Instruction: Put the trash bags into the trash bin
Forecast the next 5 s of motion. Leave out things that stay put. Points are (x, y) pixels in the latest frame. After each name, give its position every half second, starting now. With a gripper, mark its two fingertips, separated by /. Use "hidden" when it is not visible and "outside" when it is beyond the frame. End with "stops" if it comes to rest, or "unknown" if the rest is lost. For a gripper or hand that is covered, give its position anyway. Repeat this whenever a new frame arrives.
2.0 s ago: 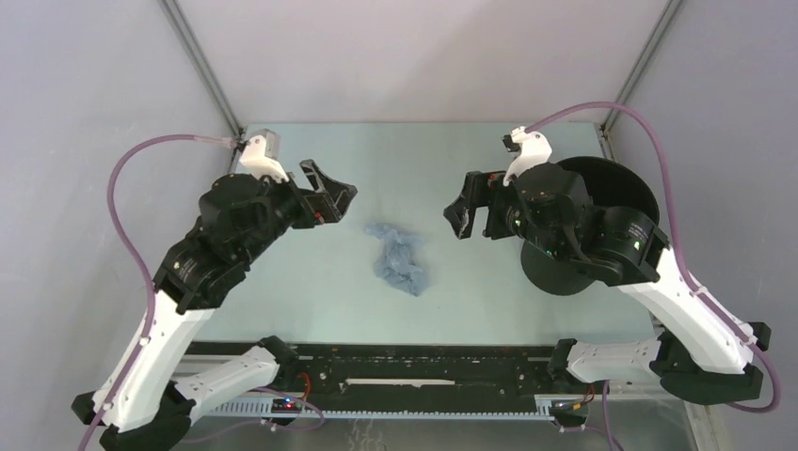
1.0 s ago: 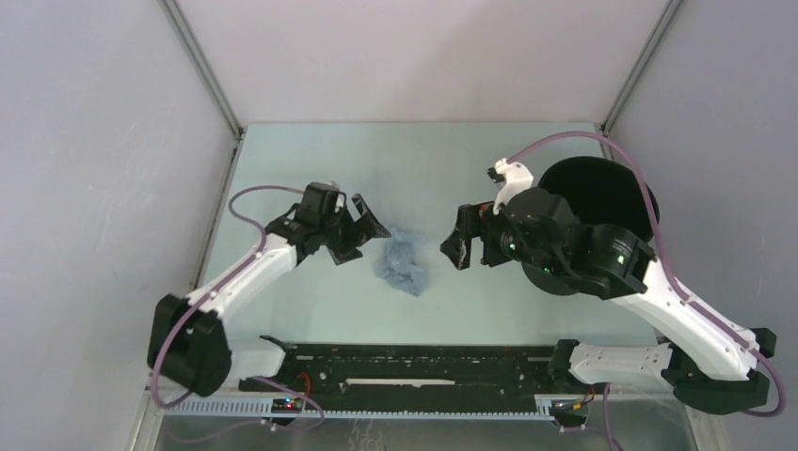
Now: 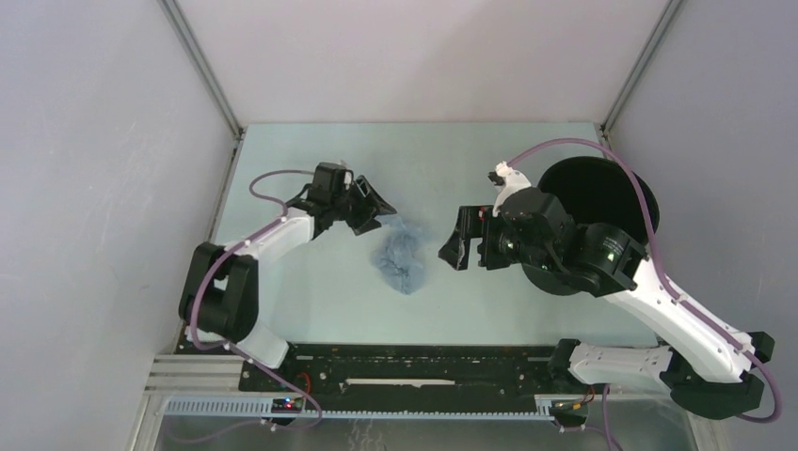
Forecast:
translucent blue trash bag: (400, 254) (390, 171) (375, 194) (363, 246) (383, 228) (393, 202) (396, 204) (400, 205) (396, 211) (397, 205) (397, 191)
robot's left gripper: (382, 223)/(393, 211) (386, 135)/(386, 135) (361, 241)/(361, 241) (367, 236)/(367, 236) (372, 195)/(372, 195) (386, 185)/(386, 185) (385, 183)/(385, 183) (388, 174)/(388, 174) (391, 166)/(391, 166) (387, 166)/(387, 166) (381, 166)/(381, 166)
robot's right gripper: (442, 252)/(478, 248) (449, 238)/(478, 244) (417, 240)/(445, 240) (399, 248)/(427, 248) (407, 233)/(433, 229) (408, 228)/(432, 229) (400, 226)/(420, 226) (417, 229)/(437, 228) (392, 245)/(409, 237) (385, 269)/(398, 243) (386, 242)/(406, 221)

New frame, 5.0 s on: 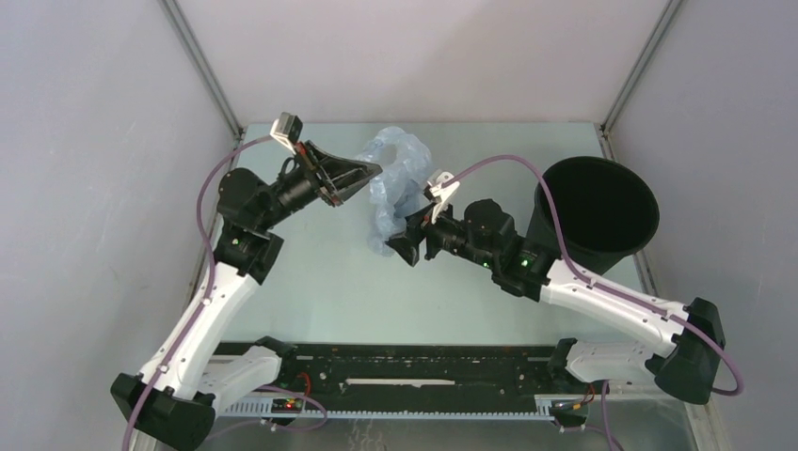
translucent blue trash bag: (397, 189) (383, 165) (386, 203) (385, 269) (399, 273) (400, 270) (411, 258) (394, 265) (390, 288) stops
robot's left gripper: (381, 166)/(381, 166) (351, 139)/(351, 139) (338, 216)/(338, 216) (340, 258)/(340, 258) (343, 271)/(343, 271) (346, 289)/(346, 289) (346, 292)/(346, 292) (335, 296)/(350, 280) (319, 282)/(340, 260) (354, 285)/(369, 265) (321, 297)/(345, 275)
robot's right gripper: (386, 240)/(404, 221) (404, 197)/(404, 197) (416, 238)/(416, 238) (416, 299)/(436, 280) (407, 273)/(433, 271) (424, 271)/(424, 271) (411, 220)/(411, 220) (415, 248)/(415, 248) (419, 270)/(438, 260) (411, 264)/(445, 268) (426, 265)/(460, 271)

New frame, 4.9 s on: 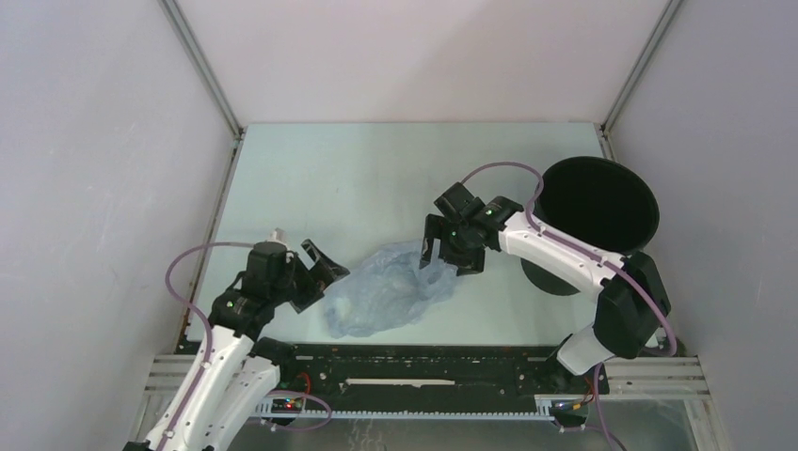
translucent blue trash bag: (390, 288) (390, 288) (393, 285) (397, 275) (393, 237) (377, 217) (370, 156) (374, 67) (388, 207) (398, 72) (383, 220)
robot's left gripper: (324, 292)/(346, 271) (319, 305)/(342, 284) (319, 317)/(339, 302) (334, 313)/(345, 305) (329, 142)/(329, 142) (329, 196)/(329, 196) (336, 151)/(336, 151) (293, 141)/(293, 141) (340, 192)/(340, 192) (292, 131)/(292, 131) (352, 239)/(352, 239)
robot's right gripper: (423, 265)/(457, 272) (429, 268)/(451, 270) (443, 262)/(443, 262) (441, 263)/(441, 263) (422, 148)/(422, 148) (435, 177)/(435, 177) (408, 171)/(408, 171) (443, 135)/(443, 135) (429, 209)/(429, 209) (484, 143)/(484, 143) (432, 247)/(432, 247)

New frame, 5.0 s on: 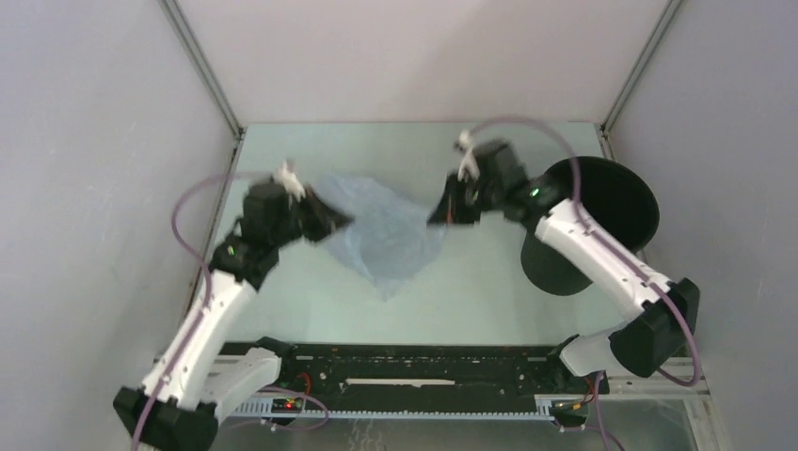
translucent blue trash bag: (382, 232) (390, 115) (384, 250) (381, 121) (388, 204) (381, 216) (377, 226) (353, 250) (355, 249) (354, 251) (343, 255)
black trash bin: (589, 223) (589, 223) (589, 223) (589, 223) (589, 223) (589, 223) (589, 223) (588, 223) (587, 225) (554, 224) (497, 208)
robot's left gripper: (352, 218)/(352, 218) (299, 102)/(299, 102) (339, 253)/(339, 253) (302, 62)/(302, 62) (337, 272)/(337, 272) (311, 201)/(311, 201) (300, 207)/(300, 207) (296, 207)/(296, 207) (301, 198)/(301, 198) (294, 195)/(294, 195) (283, 191)/(283, 191)
robot's right gripper: (430, 222)/(430, 222) (483, 123)/(483, 123) (448, 269)/(448, 269) (461, 91)/(461, 91) (469, 273)/(469, 273) (455, 210)/(455, 210) (459, 212)/(472, 213) (524, 198)/(559, 202) (524, 219)/(548, 219) (497, 213)/(497, 213) (441, 207)/(441, 207)

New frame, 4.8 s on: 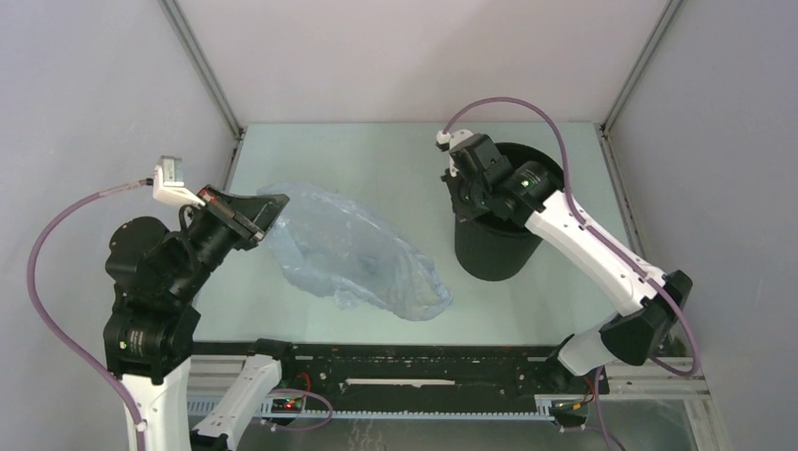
translucent blue trash bag: (350, 252) (328, 263) (332, 265) (333, 261) (344, 230) (425, 167) (475, 140) (484, 148) (496, 160) (497, 168) (493, 169)
black trash bin: (506, 209) (479, 204) stops
robot's left gripper: (287, 192)/(287, 192) (283, 193)/(283, 193) (283, 190)/(283, 190) (292, 188)/(292, 188) (291, 159)/(291, 159) (285, 55)/(285, 55) (416, 44)/(416, 44) (436, 56)/(436, 56) (457, 58)/(457, 58) (460, 75)/(460, 75) (459, 73)/(459, 73)
robot's right gripper: (457, 208)/(457, 208) (418, 204)/(438, 195) (404, 271)/(435, 260) (398, 310)/(426, 302) (417, 219)/(417, 219) (597, 149)/(597, 149) (563, 164)/(563, 164) (540, 171)/(540, 171) (583, 206)/(583, 206) (568, 182)/(610, 189) (486, 141)/(514, 135)

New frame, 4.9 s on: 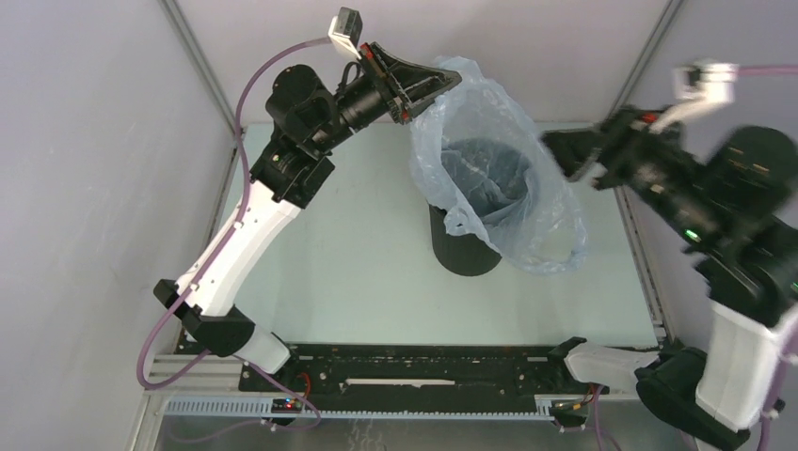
translucent blue trash bag: (496, 171) (479, 160) (496, 165) (498, 164) (484, 160) (487, 158) (493, 155) (496, 157) (499, 159) (498, 160) (492, 161)
robot's left gripper: (459, 74)/(459, 74) (456, 48)/(456, 48) (522, 41)/(522, 41) (527, 36)/(527, 36) (531, 60)/(531, 60) (499, 47)/(499, 47) (491, 31)/(491, 31) (552, 41)/(552, 41) (554, 51)/(554, 51) (555, 65)/(555, 65) (508, 58)/(508, 58)
robot's right gripper: (538, 132)/(567, 130) (456, 156)/(478, 154) (502, 147)/(525, 146) (479, 134)/(501, 134) (466, 168)/(478, 168) (529, 193)/(538, 193) (599, 165)/(614, 167) (522, 169)/(552, 170) (461, 145)/(492, 148) (457, 161)/(474, 163) (489, 165)/(514, 168)

